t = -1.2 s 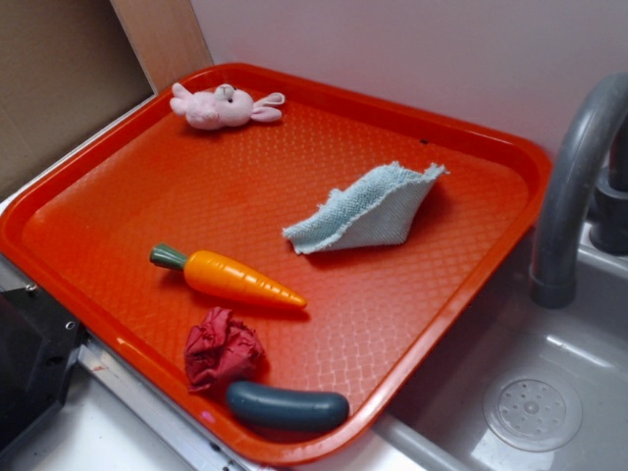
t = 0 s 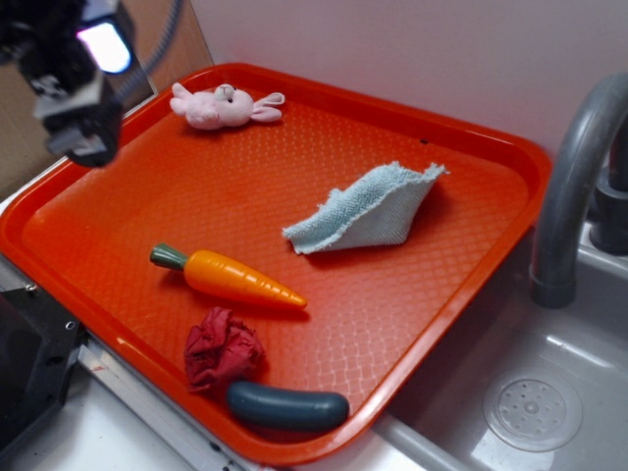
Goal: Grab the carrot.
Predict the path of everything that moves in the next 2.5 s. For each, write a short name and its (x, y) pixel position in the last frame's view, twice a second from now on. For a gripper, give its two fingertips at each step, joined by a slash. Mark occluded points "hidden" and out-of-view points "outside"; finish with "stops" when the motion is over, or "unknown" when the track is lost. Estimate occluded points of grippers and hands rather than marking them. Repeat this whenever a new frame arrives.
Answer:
crumpled red paper: (223, 351) (223, 351) (223, 351) (223, 351) (228, 357) (234, 362)
robot's right gripper: (133, 55)/(128, 118) (200, 105)/(175, 180) (218, 160)/(193, 231) (234, 223)/(210, 288) (251, 259)/(223, 323) (252, 269)/(234, 315)

